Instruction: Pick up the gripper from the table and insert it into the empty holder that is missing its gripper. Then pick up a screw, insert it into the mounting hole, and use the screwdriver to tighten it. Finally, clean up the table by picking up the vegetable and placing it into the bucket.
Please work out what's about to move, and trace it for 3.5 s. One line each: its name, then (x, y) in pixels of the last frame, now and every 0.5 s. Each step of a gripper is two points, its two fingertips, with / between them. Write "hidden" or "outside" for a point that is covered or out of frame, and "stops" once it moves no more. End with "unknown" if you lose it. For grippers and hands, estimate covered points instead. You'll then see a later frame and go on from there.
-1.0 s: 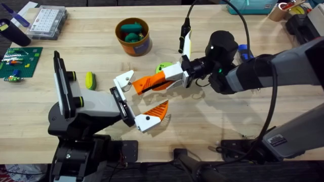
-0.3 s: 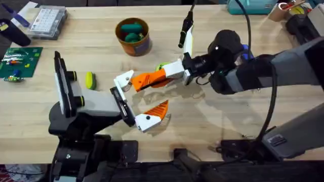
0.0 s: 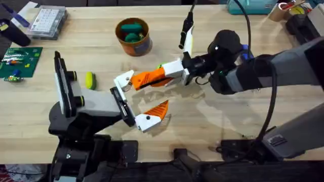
right gripper: (141, 82)/(144, 85) (138, 81)/(142, 84) (134, 82)/(138, 85) (133, 83)/(137, 86) (133, 83)/(137, 86) (132, 86)/(136, 88) (136, 80)/(143, 89) (139, 77)/(147, 89)

